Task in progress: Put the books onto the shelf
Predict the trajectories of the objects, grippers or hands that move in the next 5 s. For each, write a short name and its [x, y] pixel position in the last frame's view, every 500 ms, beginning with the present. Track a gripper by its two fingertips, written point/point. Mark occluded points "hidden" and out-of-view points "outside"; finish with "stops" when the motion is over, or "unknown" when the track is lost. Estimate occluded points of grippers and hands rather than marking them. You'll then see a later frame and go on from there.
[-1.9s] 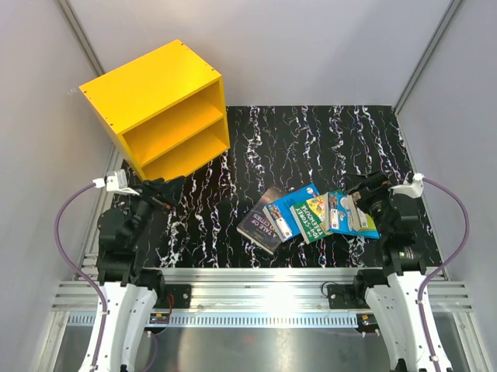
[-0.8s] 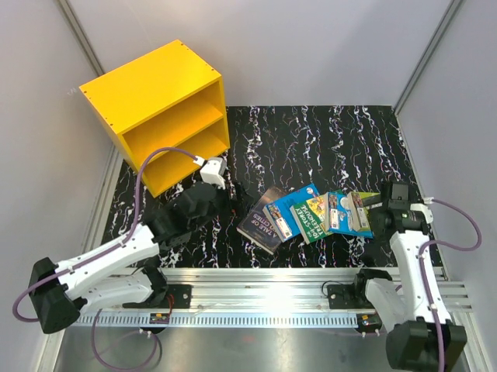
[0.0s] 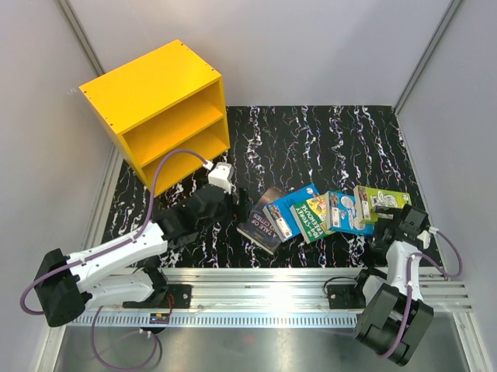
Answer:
lime green book: [382, 205] [390, 202] [357, 195] [323, 188] [298, 188] [295, 197] [290, 195] [289, 193] [248, 161] [200, 120] [194, 123]
blue book with white bubbles: [353, 214] [352, 204] [324, 206] [295, 209] [276, 214] [271, 220] stops
dark green treehouse book: [321, 216] [321, 216] [325, 218] [328, 219] [332, 223] [338, 227] stops
robot's left gripper: [225, 198]/[251, 204] [222, 199]/[248, 205] [225, 204]/[250, 209] [225, 209]/[251, 213] [221, 208]/[247, 212] [221, 210]/[248, 214] [224, 214]/[250, 218] [218, 216]/[245, 220] [176, 204]/[205, 202] [140, 212]/[171, 208] [126, 216]/[156, 212]
robot's right gripper: [373, 211]/[370, 236] [380, 209]/[379, 219] [380, 204]/[380, 216] [326, 199]/[329, 209] [296, 202]/[301, 210] [293, 214]/[306, 228] [294, 217]/[297, 220] [300, 216]/[303, 219] [256, 178]/[260, 180] [207, 135]/[209, 139] [190, 140]/[192, 144]

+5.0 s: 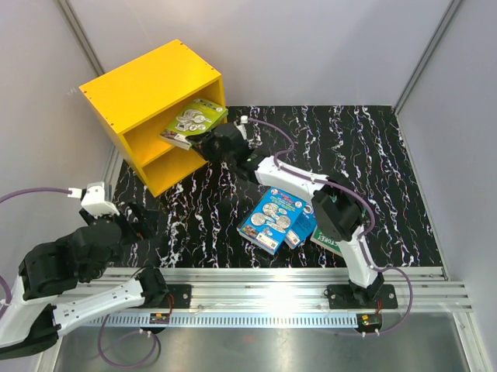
lime green book: [193, 123] [193, 113] stops
blue book with white bubbles: [271, 220] [271, 220] [271, 220] [271, 220] [271, 220] [271, 220] [270, 219] [267, 216] [263, 210] [266, 209] [277, 214]
blue book with round emblem: [298, 216] [298, 216] [298, 216] [298, 216] [298, 216] [298, 216] [298, 216] [295, 214] [290, 209] [290, 209] [296, 211]
dark Tale of Two Cities book: [269, 219] [269, 219] [269, 219] [269, 219] [269, 219] [269, 219] [269, 219] [268, 217] [263, 211] stops
robot's left gripper: [126, 216]/[156, 212] [121, 217]/[151, 212] [120, 219]/[150, 214] [121, 218]/[152, 213] [151, 209]/[182, 209] [219, 202]/[246, 206] [229, 195]/[255, 197] [237, 196]/[262, 199] [243, 195]/[267, 197] [254, 196]/[277, 197] [261, 206]/[284, 207]
robot's right gripper: [190, 139]/[192, 143] [185, 129]/[187, 133] [193, 101]/[202, 122] [208, 124]/[223, 141] [260, 173]/[280, 188] [289, 218]/[309, 234] [286, 222]/[305, 237] [280, 213]/[299, 228] [271, 209]/[288, 222] [273, 209]/[287, 220] [285, 212]/[296, 220]

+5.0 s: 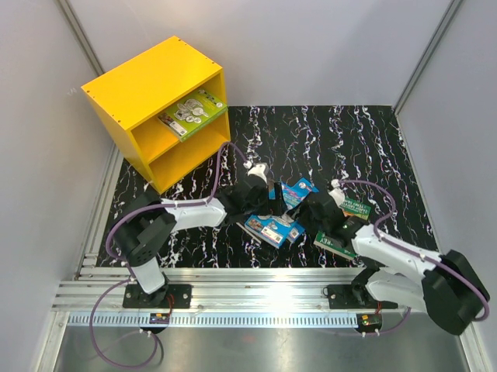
blue book with white bubbles: [278, 215] [281, 218] [280, 222] [276, 222] [270, 224] [263, 228] [232, 193] [216, 164] [209, 138] [205, 124] [202, 112]
robot's left gripper: [263, 208]/[285, 208] [266, 213]/[289, 214] [267, 219]/[290, 222] [262, 221]/[286, 224] [256, 222]/[280, 227] [250, 219]/[274, 228] [212, 187]/[241, 195] [165, 192]/[196, 197] [133, 203]/[165, 205] [128, 208]/[161, 210] [132, 208]/[165, 210]
robot's right gripper: [289, 212]/[298, 220] [298, 216]/[301, 219] [295, 212]/[303, 218] [291, 211]/[298, 217] [283, 217]/[290, 221] [275, 227]/[280, 229] [251, 195]/[254, 195] [234, 167]/[237, 167] [216, 136]/[218, 139] [222, 128]/[222, 132] [221, 120]/[220, 123]

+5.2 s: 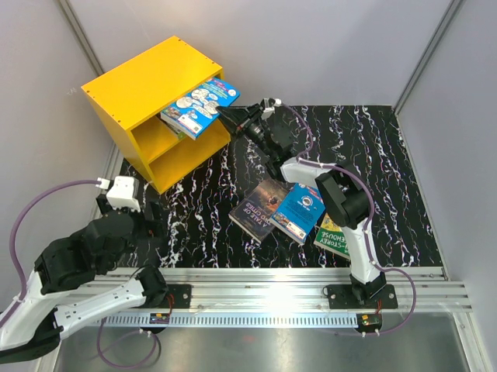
robot's left gripper: [134, 207]/[166, 210] [136, 206]/[168, 209] [136, 206]/[168, 209] [136, 206]/[168, 209] [135, 206]/[168, 210] [134, 207]/[166, 210] [134, 206]/[166, 210] [134, 207]/[166, 210] [171, 199]/[202, 206] [246, 197]/[271, 207] [272, 193]/[294, 200]
robot's right gripper: [217, 109]/[216, 112] [213, 113]/[214, 117] [206, 109]/[207, 113] [203, 106]/[210, 122] [210, 118]/[212, 122] [208, 124]/[208, 124] [207, 121]/[207, 121] [210, 132]/[210, 132] [263, 160]/[278, 172] [304, 207]/[324, 222] [299, 209]/[317, 224]

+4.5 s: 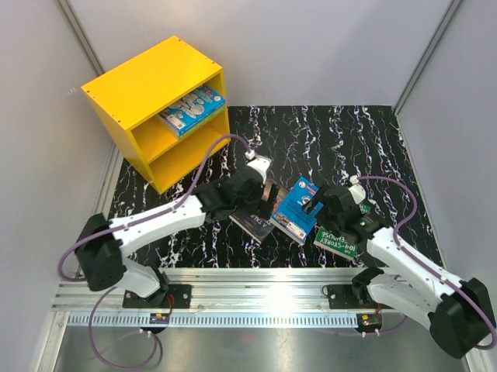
blue book with round emblem: [301, 211] [301, 209] [296, 203] [291, 198] [297, 207] [293, 204] [282, 192] [271, 179] [246, 158] [209, 129] [201, 120]
robot's left gripper: [246, 197]/[271, 207] [272, 193]/[294, 200] [281, 194]/[300, 198] [287, 196]/[289, 196] [293, 214]/[295, 214] [301, 206]/[303, 206] [298, 197]/[301, 196] [215, 173]/[244, 177] [131, 194]/[165, 194] [123, 206]/[157, 206] [121, 207]/[155, 207]
robot's right gripper: [304, 207]/[324, 222] [299, 210]/[317, 224] [292, 207]/[310, 221] [285, 201]/[301, 215] [296, 218]/[311, 230] [306, 210]/[317, 219] [312, 203]/[313, 205] [296, 188]/[298, 190] [242, 142]/[243, 145] [216, 127]/[217, 130] [210, 121]/[210, 125]

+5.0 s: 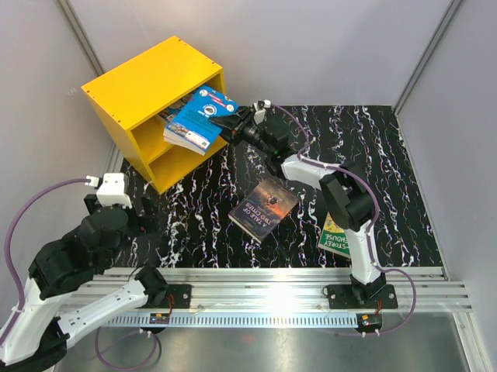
blue book with round emblem: [201, 119] [198, 108] [196, 103] [193, 110] stops
robot's right gripper: [210, 120]/[210, 123] [206, 105]/[207, 109] [205, 102]/[206, 106] [199, 92]/[207, 113] [205, 105]/[209, 113] [207, 107]/[209, 112] [203, 102]/[206, 107] [197, 96]/[209, 116] [203, 108]/[219, 126] [212, 127]/[212, 127] [206, 113]/[206, 113]

